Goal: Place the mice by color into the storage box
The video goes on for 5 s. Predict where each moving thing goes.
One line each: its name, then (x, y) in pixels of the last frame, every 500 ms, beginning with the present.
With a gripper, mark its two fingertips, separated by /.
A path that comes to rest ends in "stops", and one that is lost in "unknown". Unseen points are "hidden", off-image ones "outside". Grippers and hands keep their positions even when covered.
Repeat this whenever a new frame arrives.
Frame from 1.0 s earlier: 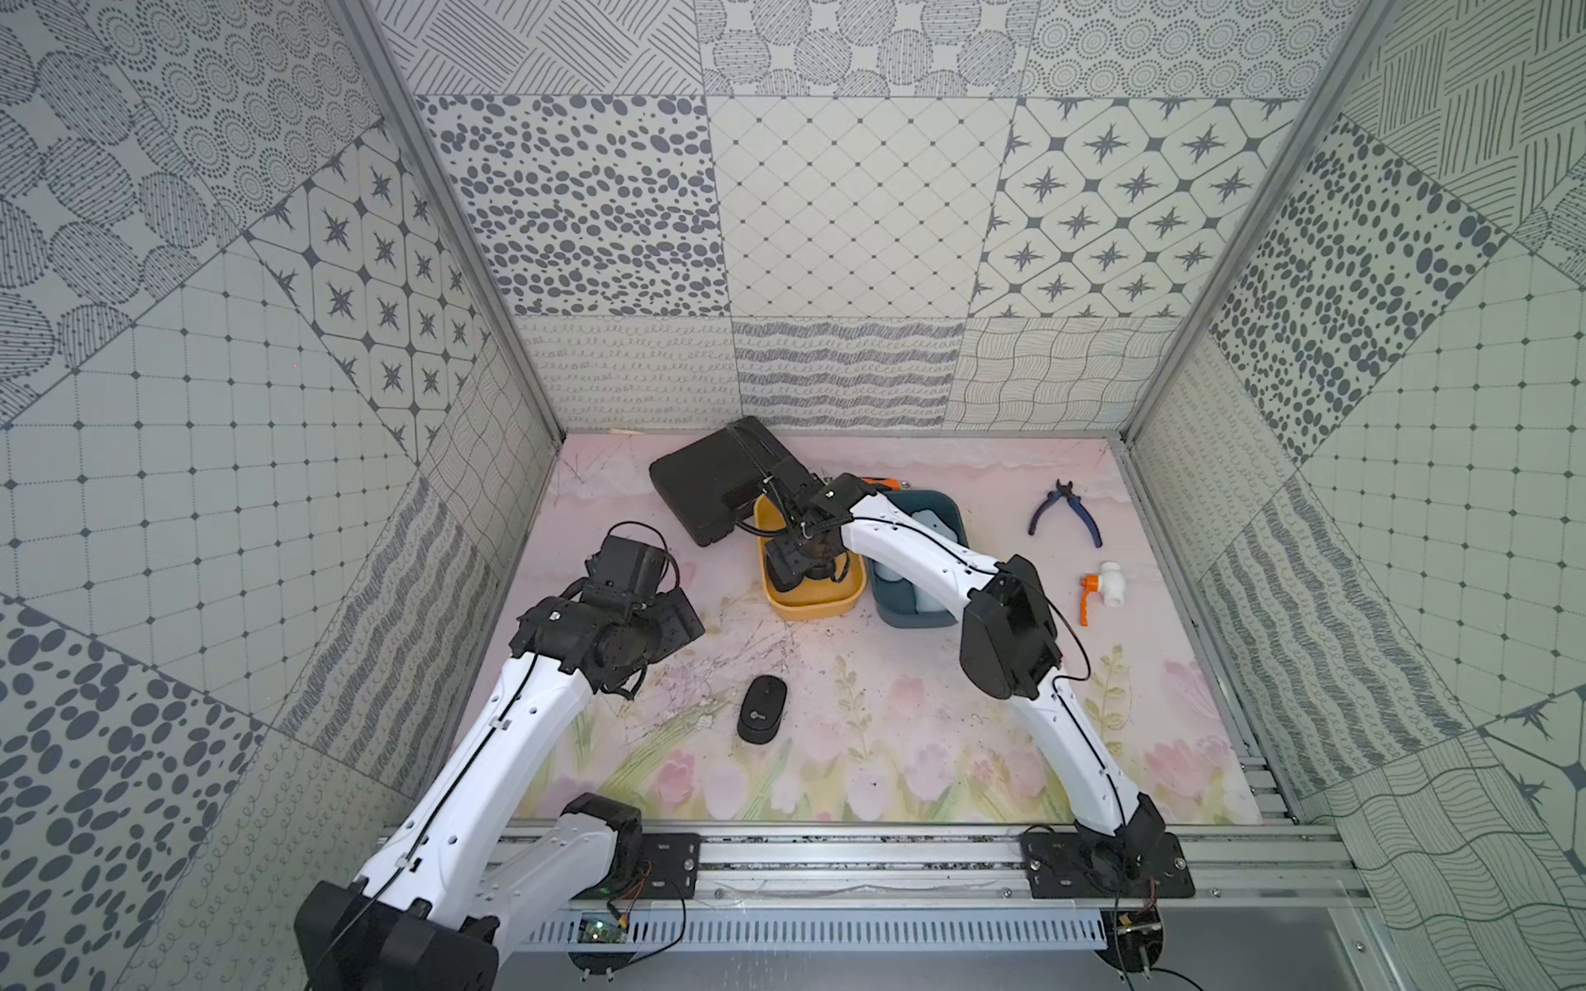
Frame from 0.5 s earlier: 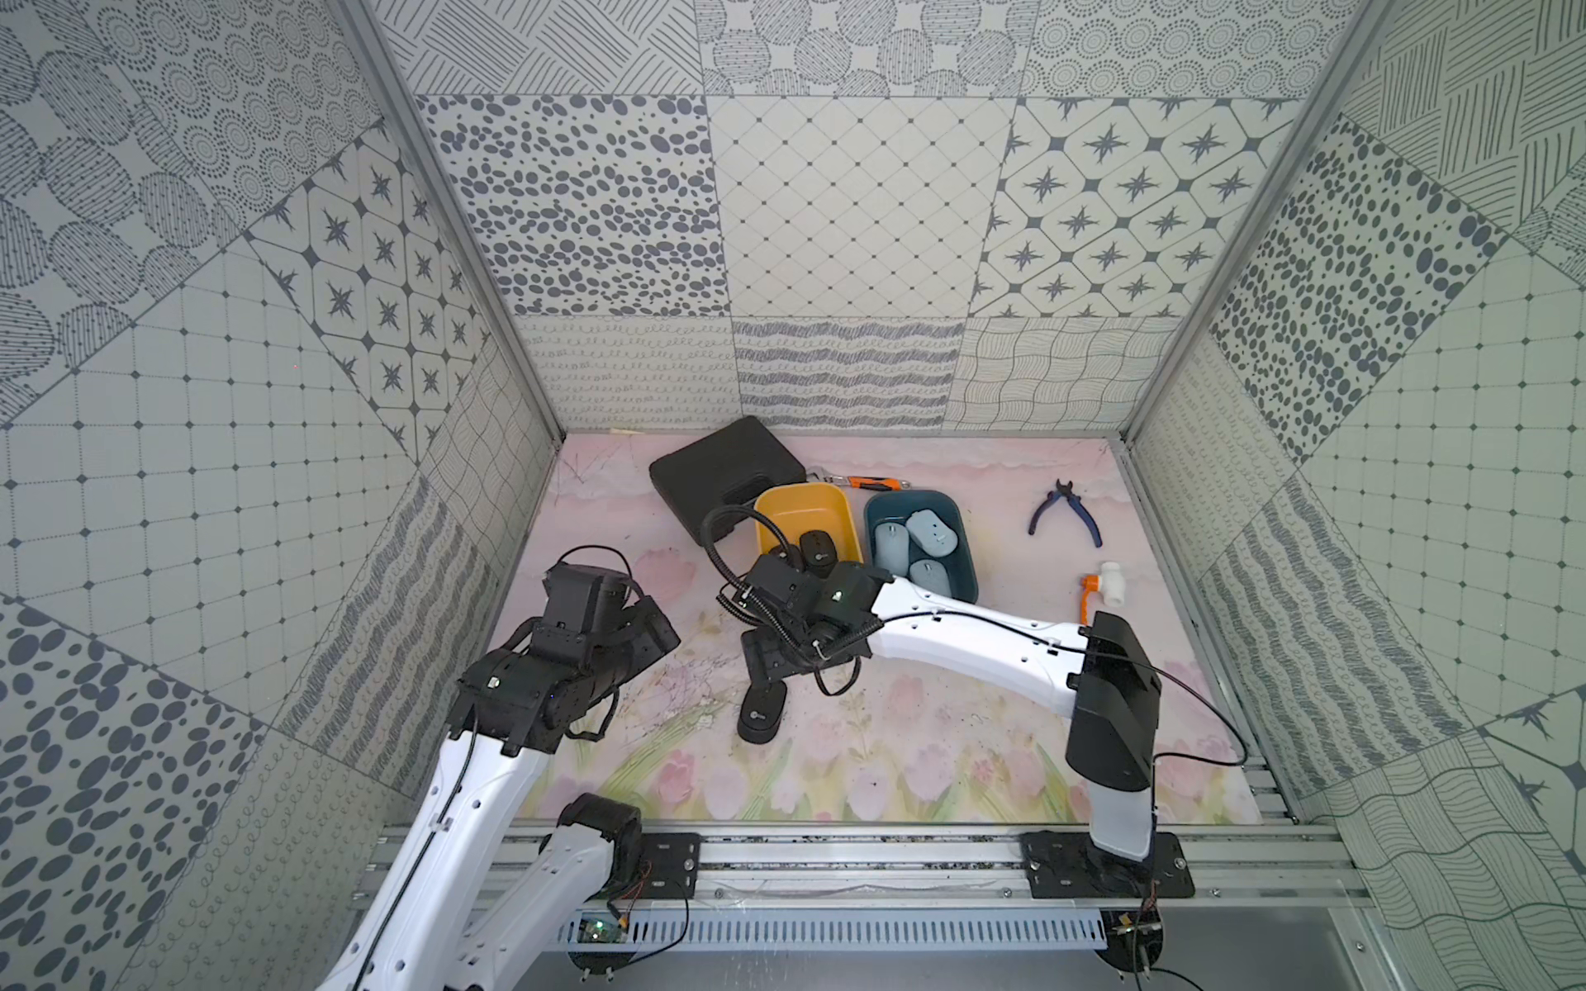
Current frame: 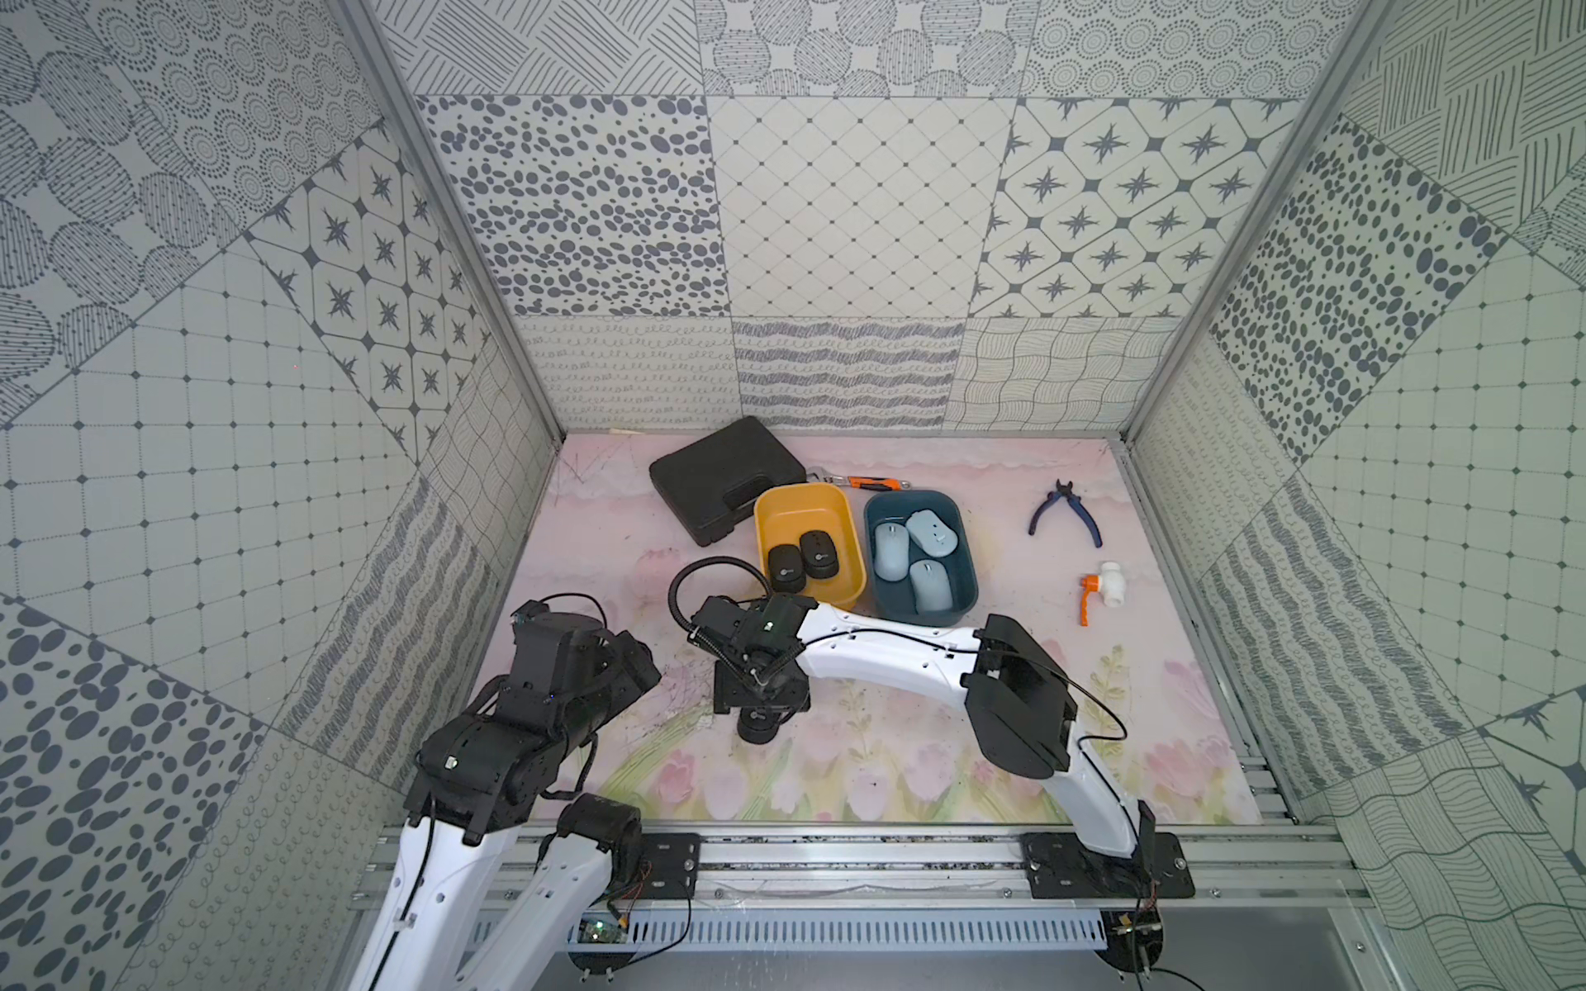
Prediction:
black computer mouse: (763, 709) (763, 709) (763, 709) (758, 709) (760, 710) (768, 713) (777, 694) (784, 621) (794, 559) (796, 523) (786, 528)
robot's left gripper: (592, 693)/(647, 650) (596, 695)/(650, 653) (607, 690)/(659, 649) (610, 690)/(663, 649) (615, 684)/(668, 643) (617, 682)/(670, 642) (616, 682)/(670, 641) (616, 679)/(670, 639) (620, 672)/(674, 631) (625, 666)/(678, 625) (640, 645)/(696, 606)
robot's right gripper: (728, 703)/(781, 702) (727, 703)/(781, 704) (733, 707)/(786, 709) (730, 709)/(780, 710) (738, 712)/(779, 713) (747, 712)/(788, 711) (753, 699)/(794, 697) (759, 628)/(801, 626) (776, 550)/(814, 551) (785, 545)/(820, 545) (787, 536)/(829, 536)

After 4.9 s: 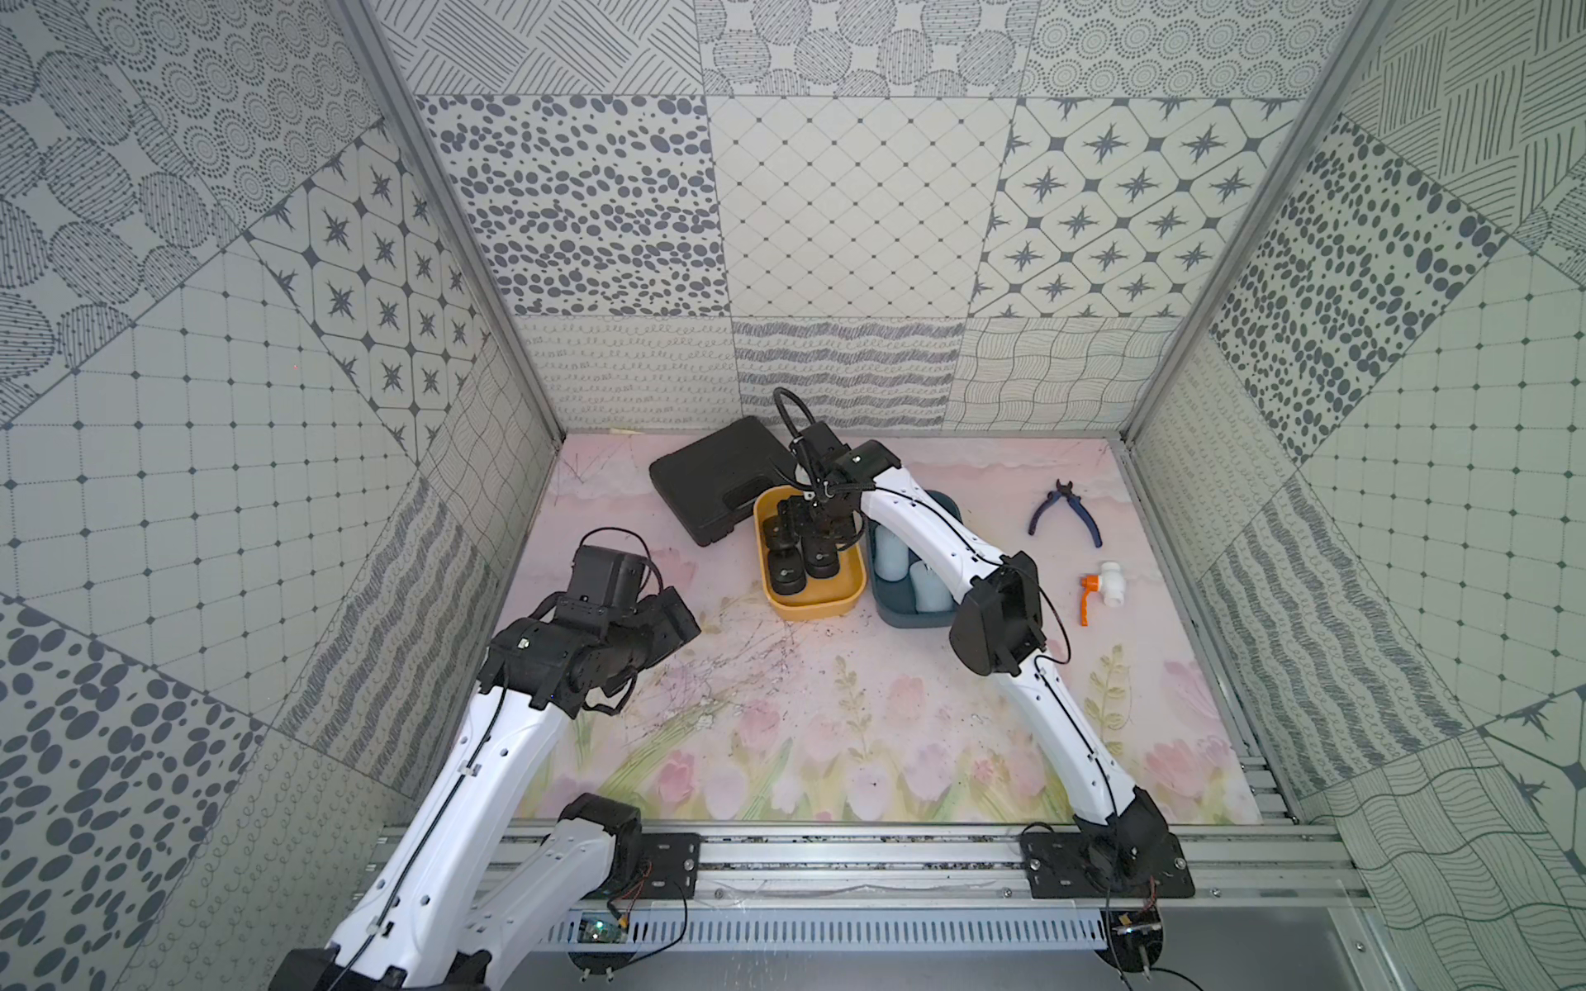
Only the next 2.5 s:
robot's left gripper: (637, 656)/(690, 617) (655, 584)/(716, 552) (671, 612)/(730, 596) (653, 597)/(712, 590) (642, 597)/(699, 595) (645, 578)/(701, 579)
robot's right gripper: (780, 538)/(821, 538) (874, 472)/(936, 465) (1017, 544)/(1085, 549) (1026, 567)/(1089, 575) stops

